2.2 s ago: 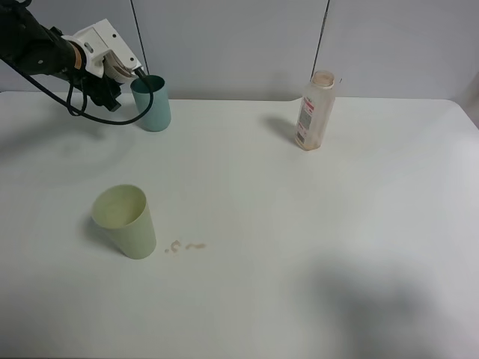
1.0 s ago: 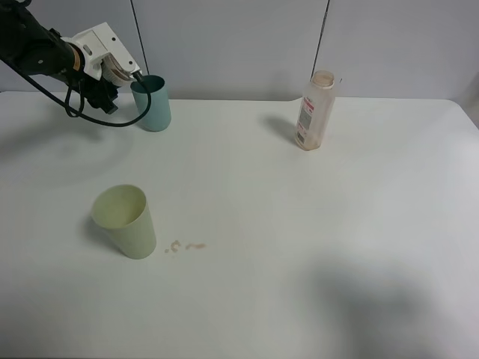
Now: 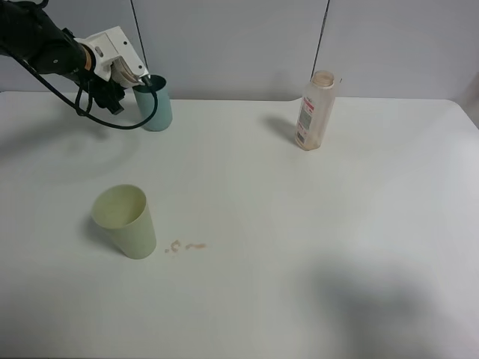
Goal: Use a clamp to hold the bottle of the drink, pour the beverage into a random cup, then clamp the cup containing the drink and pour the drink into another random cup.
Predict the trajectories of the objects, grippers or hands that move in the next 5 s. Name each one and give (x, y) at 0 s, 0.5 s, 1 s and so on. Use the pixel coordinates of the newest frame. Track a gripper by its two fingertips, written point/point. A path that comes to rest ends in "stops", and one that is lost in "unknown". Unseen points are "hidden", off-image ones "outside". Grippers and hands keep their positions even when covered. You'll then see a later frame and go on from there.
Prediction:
blue and white paper cup: (118, 81) (117, 81) (116, 81) (114, 81) (114, 81) (113, 81) (112, 73) stops
black gripper: (123, 103)/(109, 80) (122, 104)/(109, 80) (120, 104)/(108, 80) (118, 103)/(106, 79) (117, 103)/(106, 79) (117, 103)/(105, 79) (115, 96)/(103, 72) stops

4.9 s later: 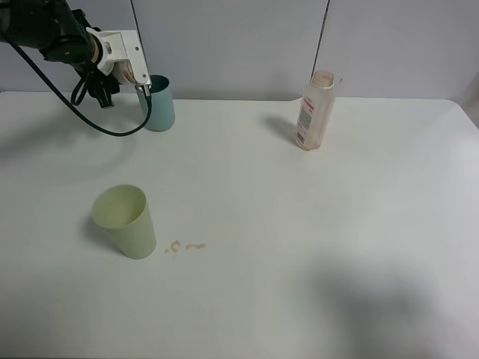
blue and white paper cup: (113, 76) (111, 66) (110, 62) (110, 62) (109, 62) (111, 63) (110, 55) (100, 48) (88, 42) (75, 35) (73, 45)
black gripper: (115, 98)/(106, 73) (113, 88)/(104, 64) (111, 83)/(104, 60) (110, 83)/(103, 59) (108, 82)/(103, 58) (111, 83)/(105, 59) (112, 76)/(103, 52) (106, 70)/(92, 47) (98, 64)/(79, 43) (90, 58)/(66, 40) (90, 68)/(63, 50)

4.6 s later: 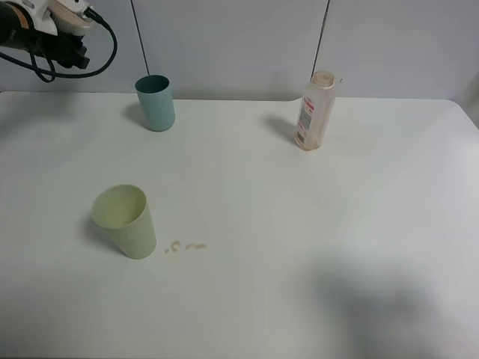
blue and white paper cup: (72, 34) (74, 49) (66, 66) (47, 87) (39, 110) (51, 132) (54, 127) (56, 120) (59, 120) (62, 121) (64, 122)
black gripper: (88, 57)/(63, 39) (91, 72)/(63, 54) (86, 91)/(55, 73) (72, 114)/(38, 95) (67, 136)/(31, 117) (78, 157)/(42, 137) (82, 148)/(45, 129) (84, 138)/(47, 121) (87, 138)/(50, 121) (91, 138)/(53, 122) (94, 138)/(56, 123)

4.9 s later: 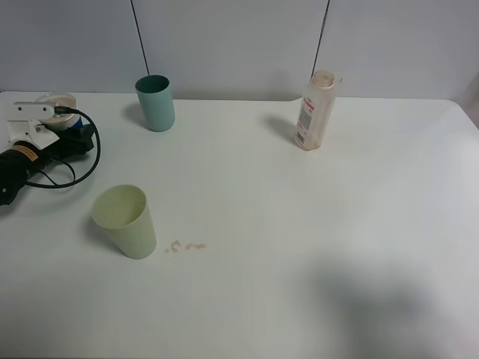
black gripper: (94, 138)/(56, 123) (94, 139)/(57, 123) (96, 137)/(53, 120) (98, 126)/(45, 109) (83, 106)/(29, 95) (53, 79)/(5, 77) (26, 46)/(0, 48) outside outside outside outside

